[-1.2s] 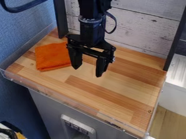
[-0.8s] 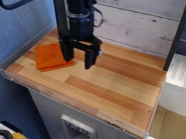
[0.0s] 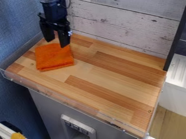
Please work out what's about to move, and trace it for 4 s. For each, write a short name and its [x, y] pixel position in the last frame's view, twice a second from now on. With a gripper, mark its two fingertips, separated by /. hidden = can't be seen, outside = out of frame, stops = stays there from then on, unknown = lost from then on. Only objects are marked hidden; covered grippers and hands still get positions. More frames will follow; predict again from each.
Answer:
orange folded cloth: [54, 56] [54, 56] [54, 56] [54, 56] [54, 56] [54, 55] [56, 54] [62, 53] [67, 54]
robot gripper: [50, 41]/[63, 47] [46, 38]/[56, 43] [47, 45]/[52, 47] [49, 51]/[52, 52] [50, 53]/[53, 55] [51, 55]/[54, 56] [52, 56]/[55, 57] [59, 55]/[61, 56] [65, 56]/[67, 57]

